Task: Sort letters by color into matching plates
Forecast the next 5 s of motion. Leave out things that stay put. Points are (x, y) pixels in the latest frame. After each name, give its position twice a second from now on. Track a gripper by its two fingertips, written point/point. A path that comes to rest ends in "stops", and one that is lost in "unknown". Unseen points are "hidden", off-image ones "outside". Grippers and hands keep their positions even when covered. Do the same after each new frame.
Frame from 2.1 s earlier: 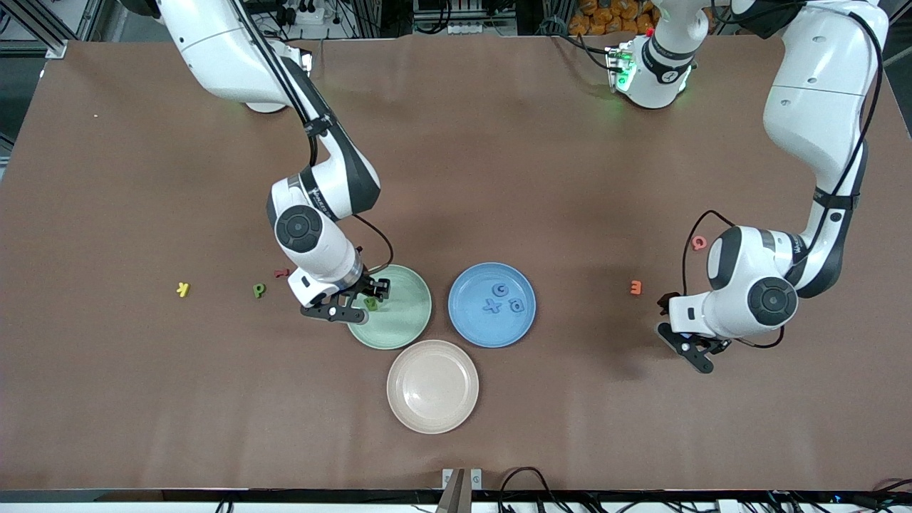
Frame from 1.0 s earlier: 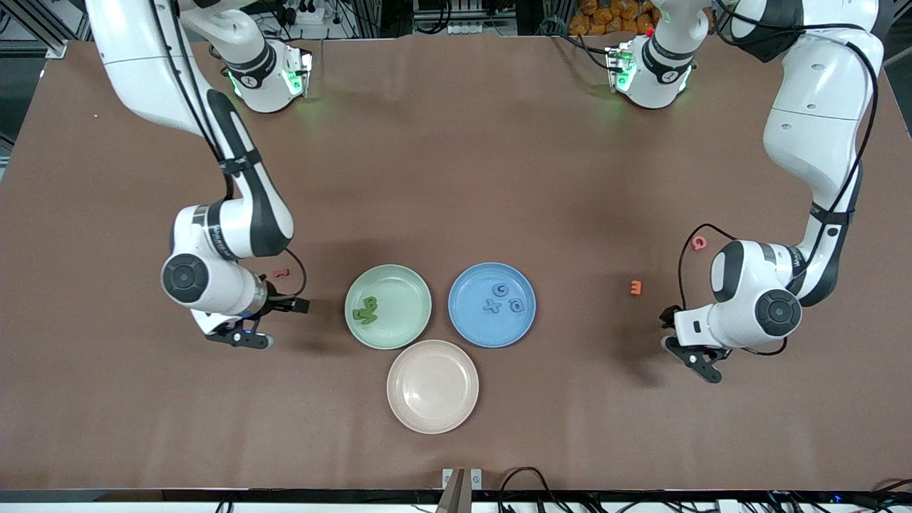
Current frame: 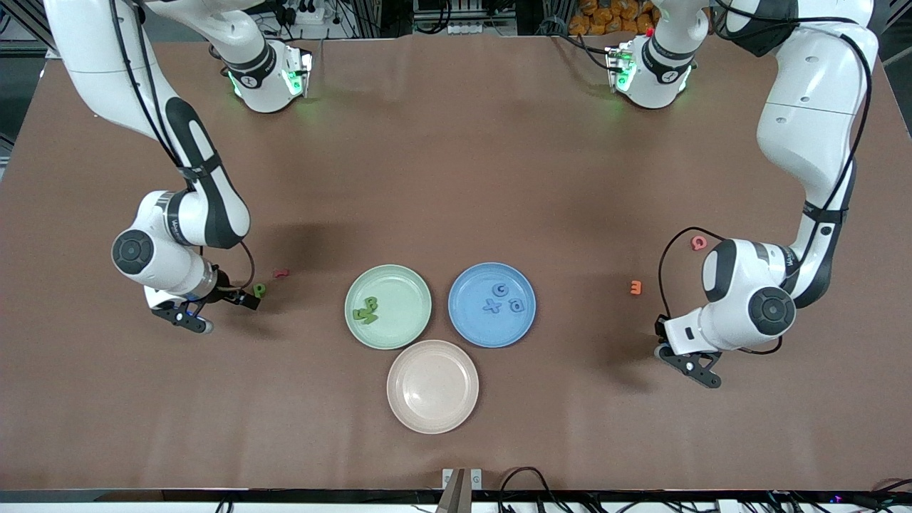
green letter b: (259, 289) (259, 289) (259, 289) (259, 289) (257, 290) (256, 291) (255, 291) (254, 291) (261, 296) (277, 299) (312, 298)
robot's left gripper: (662, 339)/(672, 346) (627, 339)/(639, 343) (592, 329)/(604, 331) (548, 312)/(560, 312) (514, 306)/(526, 306) (486, 306)/(497, 306) (459, 297)/(481, 298) (482, 308)/(520, 311) (546, 317)/(585, 323) (622, 319)/(663, 326) (671, 305)/(714, 309)
robot's right gripper: (223, 292)/(255, 305) (231, 285)/(262, 298) (237, 279)/(267, 291) (241, 281)/(266, 290) (247, 282)/(267, 289) (250, 285)/(262, 289) (250, 285)/(261, 288) (251, 285)/(261, 288) (254, 293)/(265, 296) (272, 298)/(284, 299) (303, 296)/(316, 295)

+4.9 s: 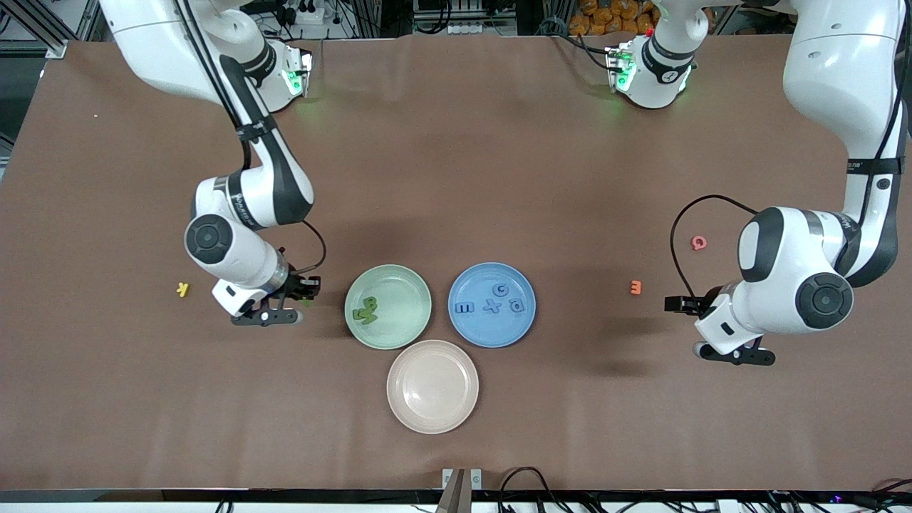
green letter b: (306, 298) (351, 298) (381, 299) (392, 299) (399, 298) stops
robot's left gripper: (670, 307)/(712, 311) (675, 279)/(718, 282) (689, 254)/(734, 255) (717, 244)/(767, 244) (767, 227)/(822, 224) (771, 199)/(826, 198) (774, 190)/(832, 192) (780, 197)/(839, 199) (788, 199)/(848, 201) (790, 197)/(852, 203) (794, 197)/(857, 203)
robot's right gripper: (299, 296)/(312, 295) (335, 296)/(349, 294) (359, 298)/(375, 294) (334, 307)/(372, 297) (267, 330)/(307, 320) (190, 334)/(232, 330) (142, 330)/(186, 329) (83, 299)/(134, 299) (23, 226)/(82, 226) (6, 171)/(68, 172) (37, 183)/(94, 186)

